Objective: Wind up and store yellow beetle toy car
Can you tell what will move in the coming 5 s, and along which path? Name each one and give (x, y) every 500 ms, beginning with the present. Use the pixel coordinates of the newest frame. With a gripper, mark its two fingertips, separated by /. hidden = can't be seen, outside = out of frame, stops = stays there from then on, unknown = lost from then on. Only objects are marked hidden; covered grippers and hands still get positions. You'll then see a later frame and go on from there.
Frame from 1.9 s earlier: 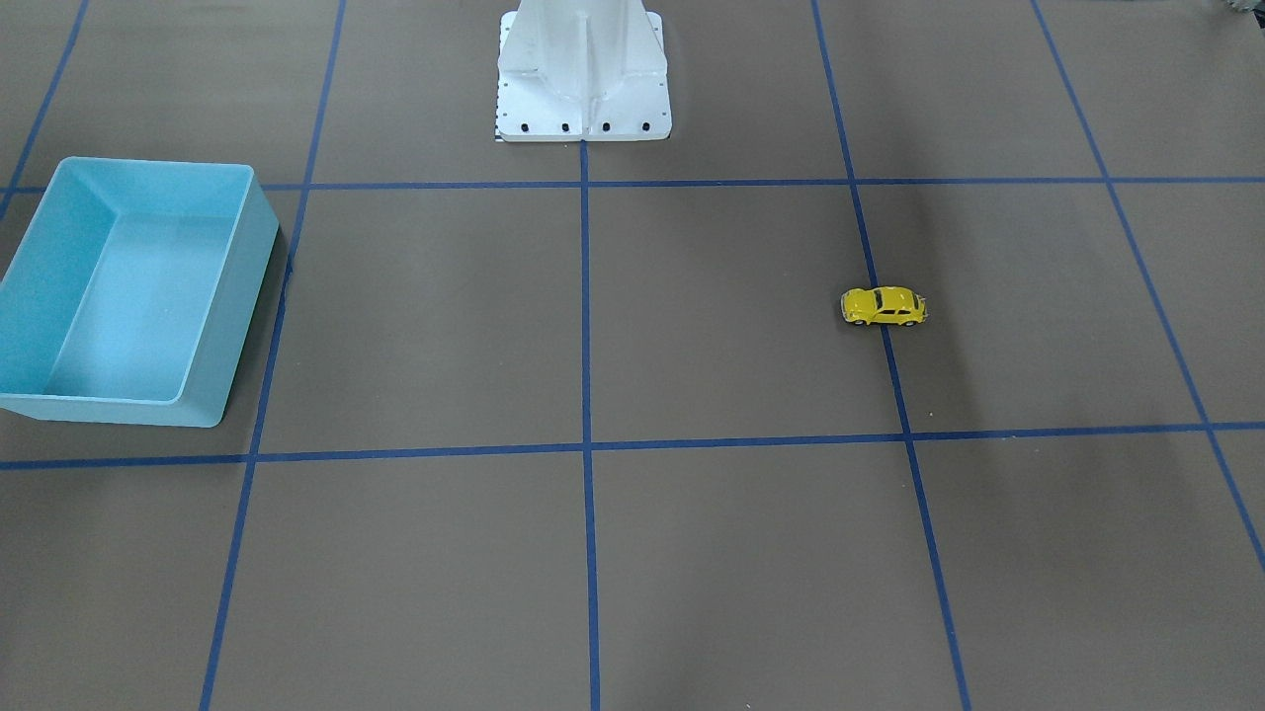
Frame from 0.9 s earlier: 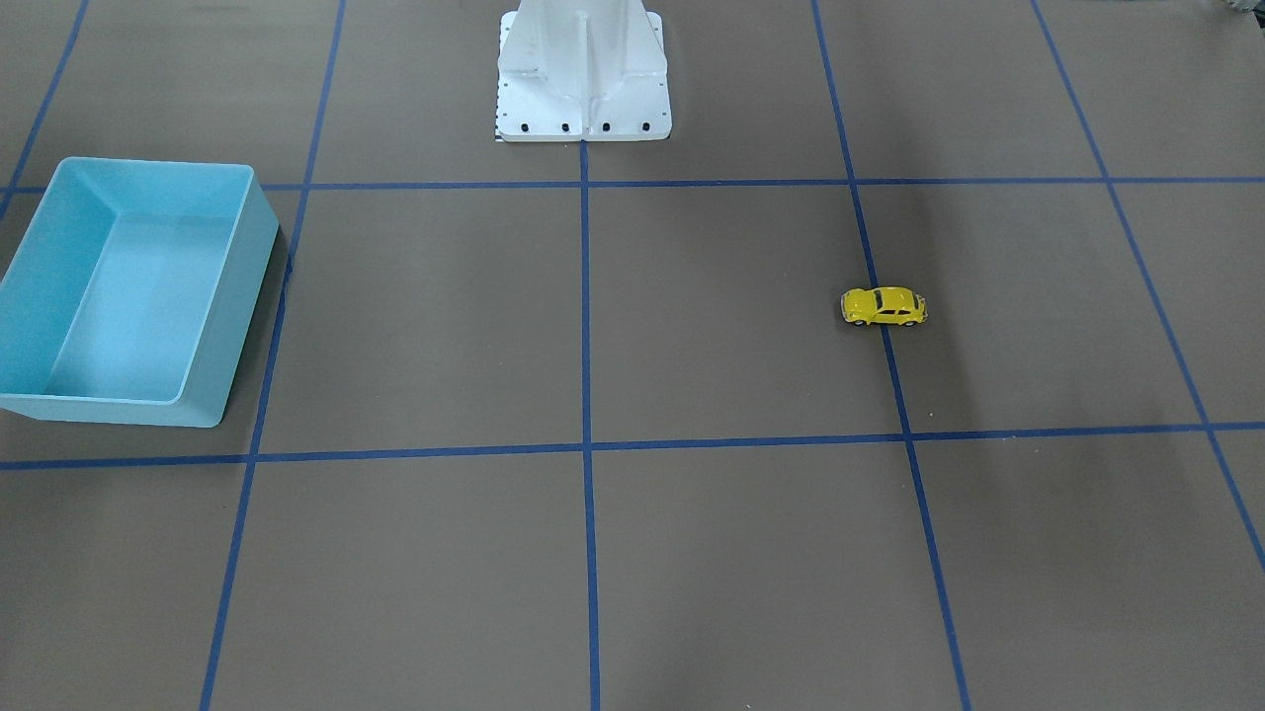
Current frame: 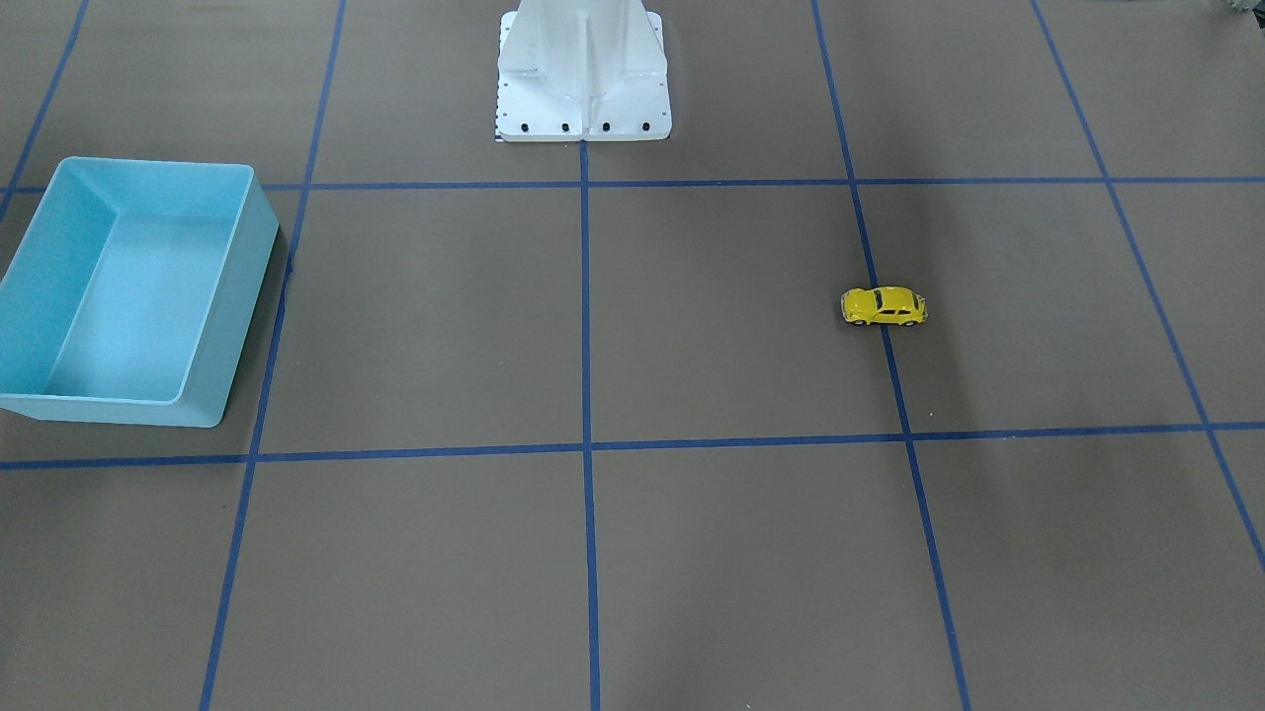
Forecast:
robot's left gripper: outside outside outside outside (1250, 273)/(1162, 238) (1100, 264)/(1029, 213) (1025, 271)/(979, 211) (962, 280)/(936, 216) (953, 311)/(932, 249) (915, 310)/(901, 249) (905, 320)/(892, 260)

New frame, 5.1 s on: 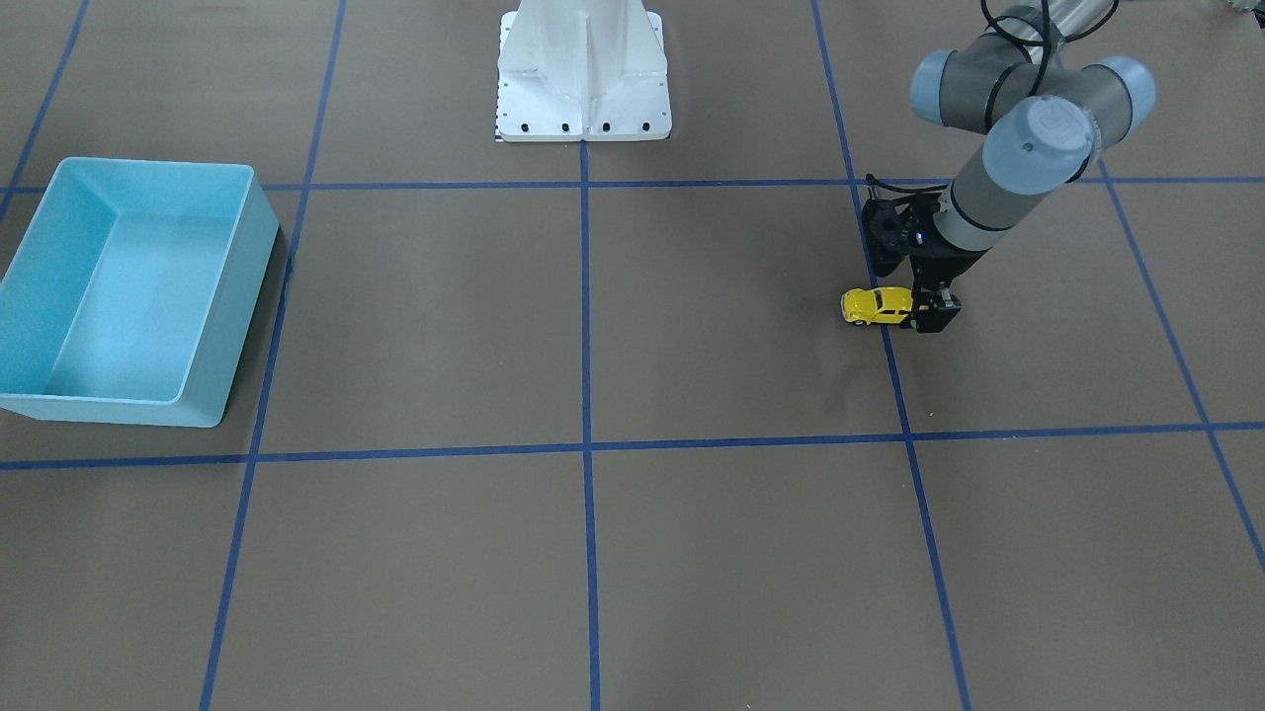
yellow beetle toy car: (883, 306) (883, 306) (883, 306) (883, 306) (883, 306) (883, 306) (880, 298) (875, 284) stops
robot's left gripper: (904, 325)/(891, 266) (898, 333)/(883, 274) (890, 333)/(876, 275) (882, 338)/(868, 280) (880, 339)/(867, 281) (880, 339)/(868, 282) (876, 330)/(867, 285) (869, 307)/(863, 279) (858, 294)/(852, 265) (852, 300)/(846, 271) (855, 305)/(851, 276)

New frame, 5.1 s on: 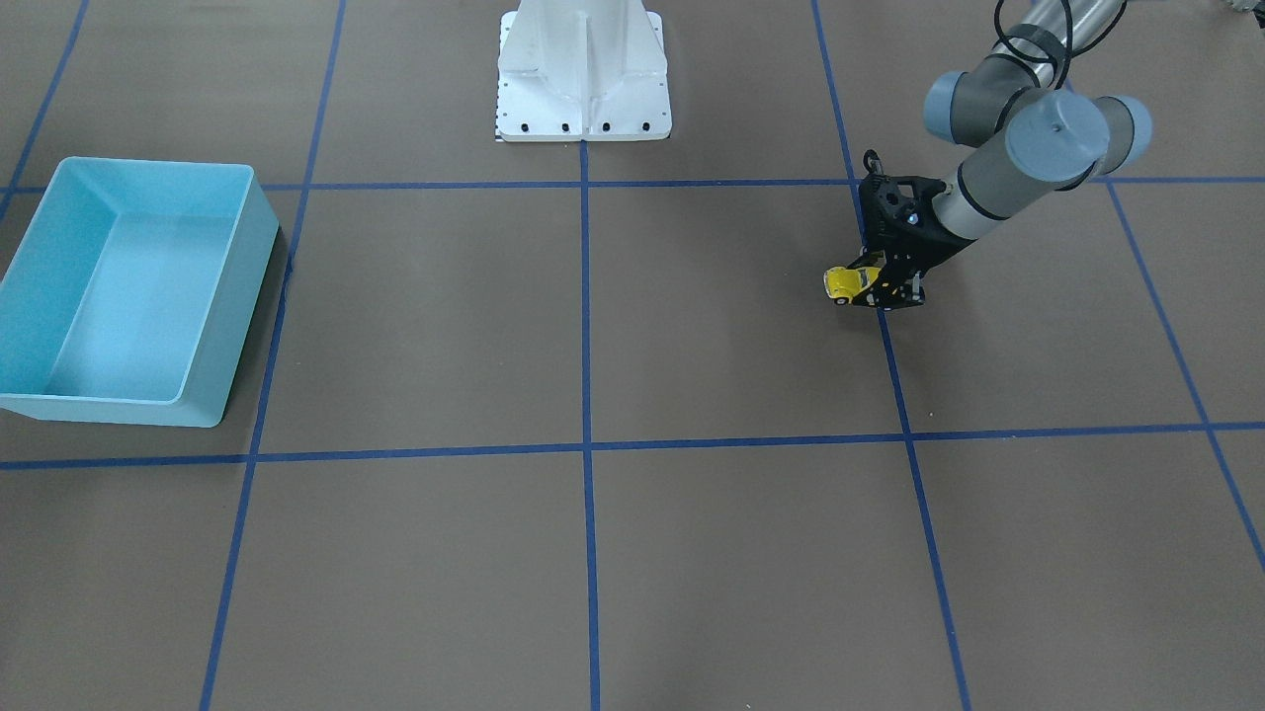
yellow beetle toy car: (866, 284) (875, 284) (884, 283) (894, 282) (918, 284) (941, 287) (964, 288) (988, 286) (1018, 289) (1029, 289) (1029, 287)
robot's left gripper: (856, 304)/(852, 276) (862, 302)/(858, 273) (870, 303)/(866, 275) (885, 300)/(881, 272) (907, 302)/(902, 274) (925, 306)/(921, 278) (955, 307)/(950, 278) (980, 304)/(975, 276) (1010, 307)/(1005, 279) (1041, 308)/(1035, 280) (1065, 300)/(1056, 268)

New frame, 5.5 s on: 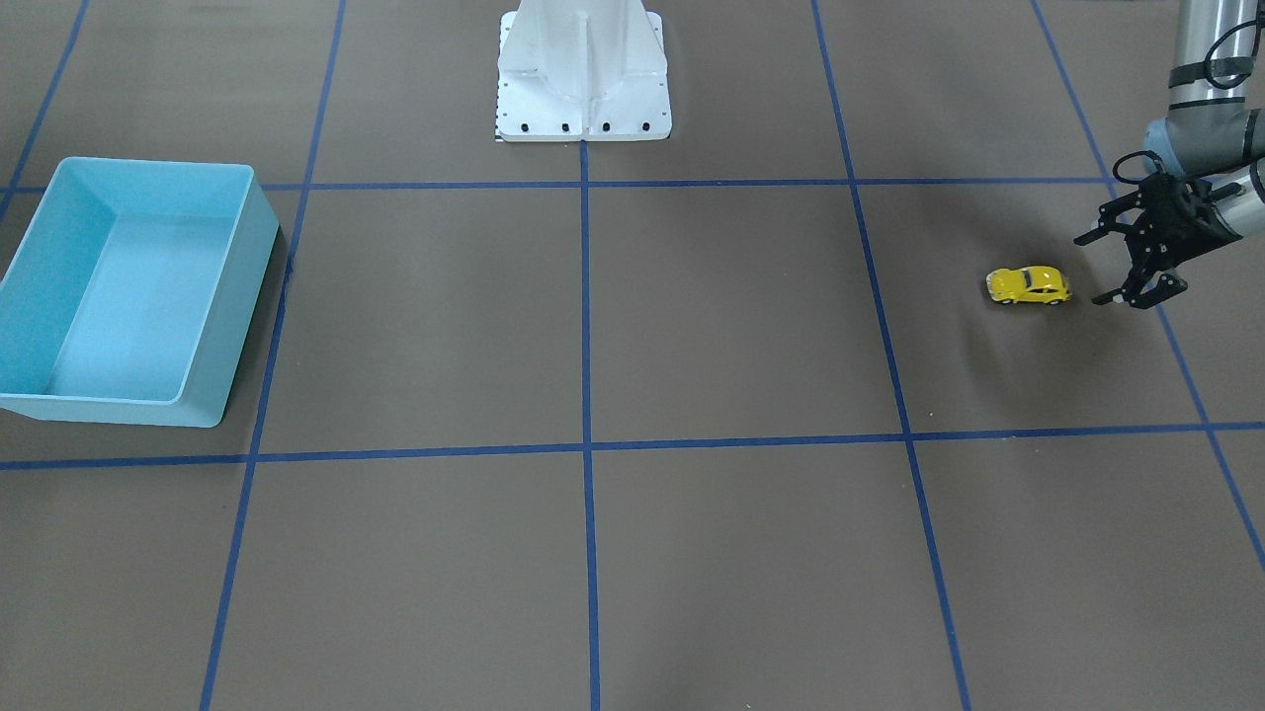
yellow beetle toy car: (1028, 284) (803, 281) (579, 279) (395, 277) (324, 277) stops
robot's left gripper: (1093, 301)/(1076, 247) (1100, 299)/(1083, 244) (1099, 305)/(1076, 248) (1095, 316)/(1061, 259) (1101, 329)/(1058, 278) (1146, 359)/(1091, 323) (1214, 362)/(1145, 344) (1235, 335)/(1159, 329) (1256, 320)/(1179, 318) outside/(1217, 296) outside/(1243, 275)
robot's right gripper: outside outside outside outside outside outside outside outside outside outside (89, 367)/outside

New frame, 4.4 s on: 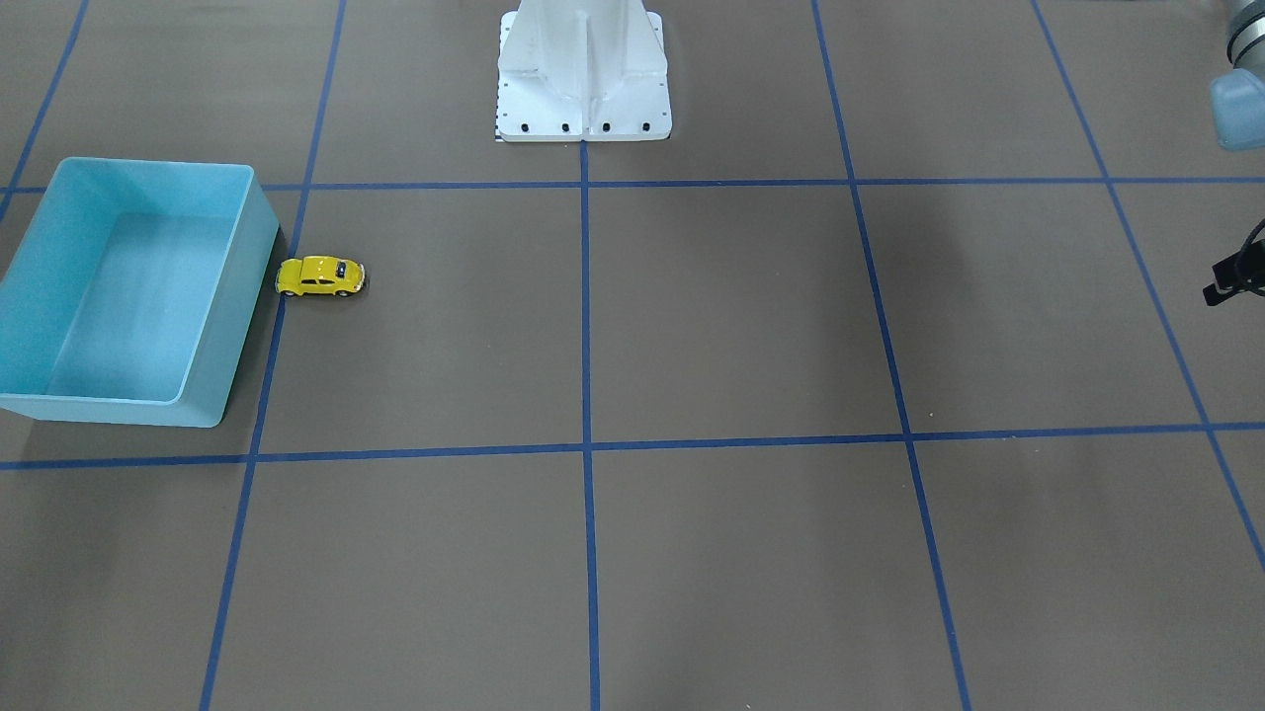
yellow beetle toy car: (320, 277) (320, 277) (320, 277) (320, 277) (320, 277) (320, 277) (320, 277) (316, 270) (299, 247) (282, 224) (252, 215)
robot's left gripper: outside/(1212, 298) outside/(1241, 276) outside/(1248, 266) outside/(1245, 258) outside/(1244, 258) outside outside stops
robot's right gripper: outside (73, 371)/outside (232, 300)/(150, 351) (355, 228)/(301, 286) (356, 231)/(324, 290) (356, 227)/(333, 284) (338, 237)/(318, 293) (341, 249)/(324, 301) (336, 255)/(328, 282) (323, 223)/(312, 251) (256, 184)/(242, 214)

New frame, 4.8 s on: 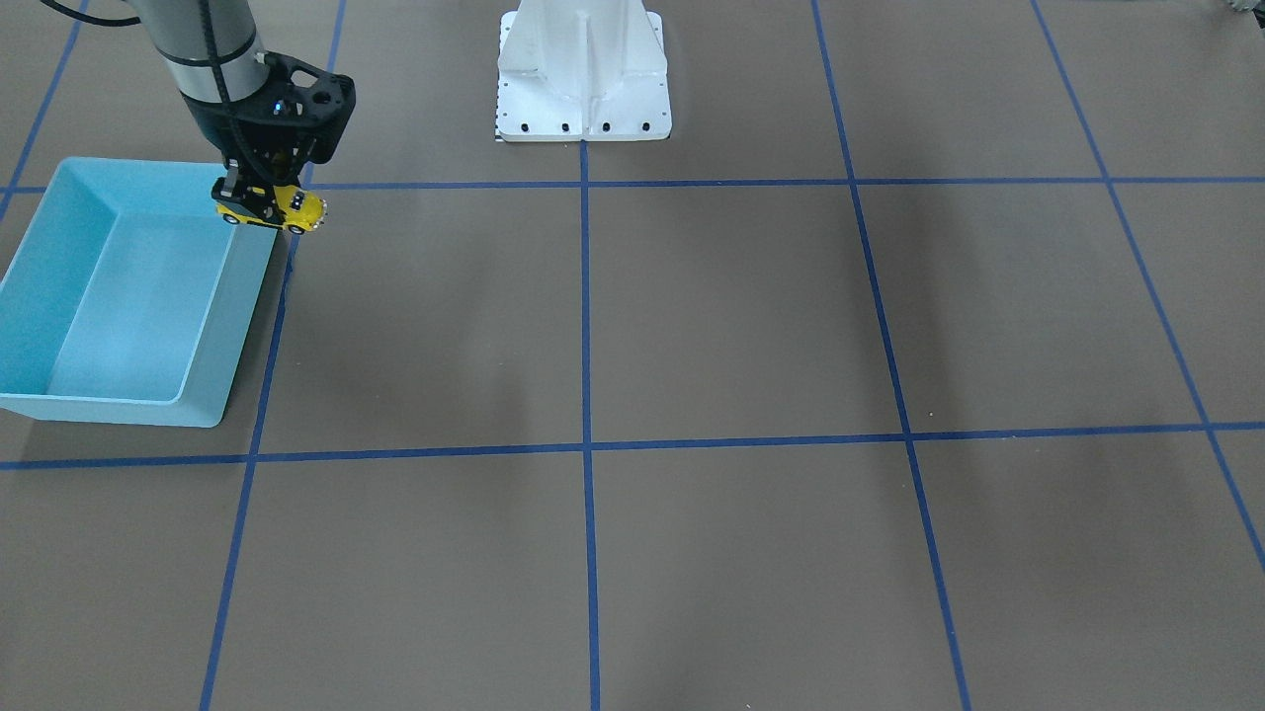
yellow beetle toy car: (271, 207) (209, 232) (148, 256) (108, 277) (118, 291) (124, 300) stops
robot's right gripper: (293, 191)/(279, 221) (154, 183)/(139, 215) (127, 244)/(111, 274) (123, 262)/(108, 291) (134, 274)/(119, 303) (147, 249)/(116, 306) (22, 192)/outside outside outside outside outside

